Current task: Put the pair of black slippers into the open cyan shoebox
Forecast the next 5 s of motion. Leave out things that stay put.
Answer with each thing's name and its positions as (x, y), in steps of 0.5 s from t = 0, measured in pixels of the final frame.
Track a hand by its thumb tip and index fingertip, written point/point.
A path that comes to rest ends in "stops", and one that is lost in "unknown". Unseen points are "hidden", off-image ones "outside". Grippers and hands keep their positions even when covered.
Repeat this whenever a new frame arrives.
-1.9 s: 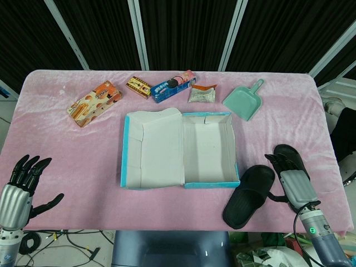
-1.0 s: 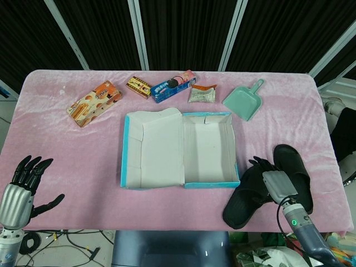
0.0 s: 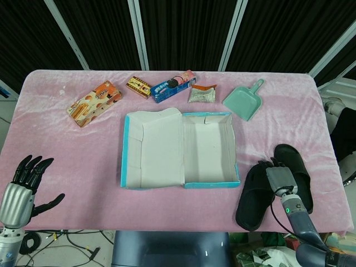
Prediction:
black slipper: (255, 196) (255, 194) (257, 183) (243, 172) (207, 157) (195, 150) (188, 147) (190, 150) stops
left robot hand: (65, 195)/(53, 159) (63, 194)/(52, 158) (63, 194)/(52, 158) (65, 193)/(54, 157) (66, 192)/(56, 157) (62, 194)/(50, 158) (59, 194)/(46, 158) stops
right robot hand: (259, 191)/(259, 162) (256, 188)/(256, 160) (258, 178)/(256, 149) (249, 166)/(247, 137) (216, 149)/(212, 122) (206, 142)/(203, 118) (199, 139)/(198, 117) (200, 142)/(197, 120) (198, 144)/(193, 117) (199, 147)/(192, 115) (200, 152)/(195, 118)

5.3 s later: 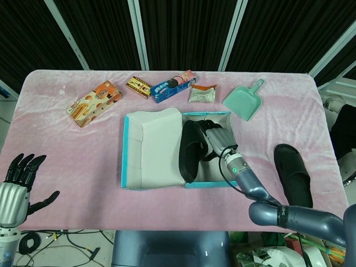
right robot hand: (200, 157)/(194, 123) (193, 165)/(183, 146) (189, 187)/(176, 171) (193, 186)/(180, 171) (197, 187)/(184, 170) (219, 183)/(204, 153) (259, 173)/(250, 139) (280, 178)/(272, 148) (289, 176)/(283, 149) (292, 172)/(285, 147) (290, 170)/(282, 143)

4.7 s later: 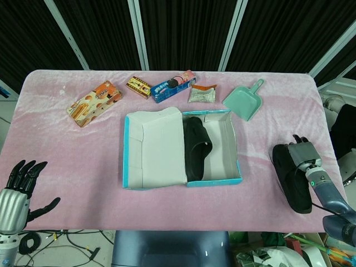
black slipper: (293, 178) (285, 175) (268, 166) (236, 156) (226, 141) (224, 134) (218, 141) (220, 142) stops
left robot hand: (60, 198)/(47, 162) (61, 197)/(48, 161) (62, 197)/(51, 161) (59, 198)/(47, 162) (60, 198)/(47, 161) (62, 196)/(50, 160) (65, 196)/(53, 159) (65, 196)/(54, 160) (65, 196)/(54, 159) (65, 196)/(54, 159) (68, 196)/(58, 159)
right robot hand: (292, 171)/(285, 146) (288, 169)/(280, 142) (280, 161)/(268, 132) (245, 146)/(228, 129) (236, 133)/(221, 117) (234, 129)/(225, 112) (228, 136)/(221, 117) (230, 136)/(226, 118) (234, 141)/(238, 112) (238, 148)/(241, 114) (235, 153)/(231, 124)

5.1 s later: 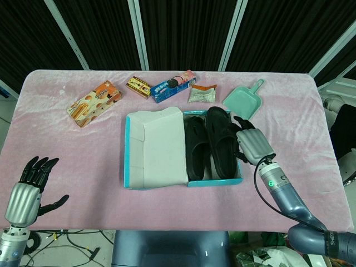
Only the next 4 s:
black slipper: (197, 148) (197, 148) (199, 148) (200, 147) (202, 147) stops
left robot hand: (68, 196)/(58, 159) (67, 196)/(56, 159) (67, 195)/(56, 159) (67, 195)/(56, 159) (66, 196)/(55, 159) (67, 196)/(56, 159) (67, 196)/(56, 159) (64, 196)/(53, 159) (60, 197)/(48, 160)
right robot hand: (234, 154)/(228, 127) (214, 156)/(205, 135) (221, 157)/(215, 134) (221, 161)/(215, 138) (222, 159)/(217, 135) (225, 159)/(220, 131) (232, 164)/(225, 131) (258, 171)/(256, 134) (286, 174)/(293, 140)

